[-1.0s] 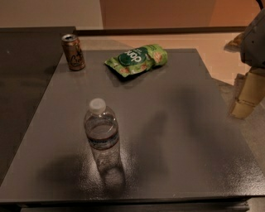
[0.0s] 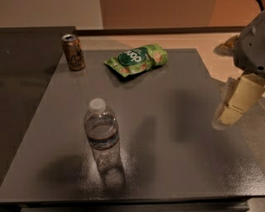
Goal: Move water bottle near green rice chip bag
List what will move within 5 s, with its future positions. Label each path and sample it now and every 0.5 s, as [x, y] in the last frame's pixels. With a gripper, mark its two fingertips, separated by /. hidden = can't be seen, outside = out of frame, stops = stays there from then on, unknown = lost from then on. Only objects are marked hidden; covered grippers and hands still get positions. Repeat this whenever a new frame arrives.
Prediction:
clear water bottle: [104, 137] [104, 137] [104, 137] [104, 137] [104, 137] [104, 137] [108, 131] [116, 122] [138, 97] [157, 68] [168, 46]
robot gripper: [218, 126]/[215, 51] [183, 136]/[182, 58] [155, 146]/[151, 69] [134, 155]/[127, 81] [121, 162]/[113, 90] [109, 169]/[100, 99] [105, 156]/[102, 101] [106, 134]/[110, 99] [125, 101]/[136, 75] [144, 70]/[156, 49] [157, 46]/[168, 29]

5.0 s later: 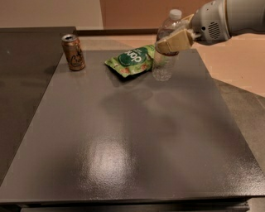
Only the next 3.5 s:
clear water bottle: [168, 46] [167, 43] [164, 43] [158, 50] [157, 52] stops
robot gripper: [157, 46]/[168, 29] [156, 42]/[166, 29] [153, 41]/[163, 30] [148, 47]/[157, 36] [147, 50]/[156, 38] [145, 54]/[155, 38] [143, 57]/[153, 37] [141, 60]/[152, 36]

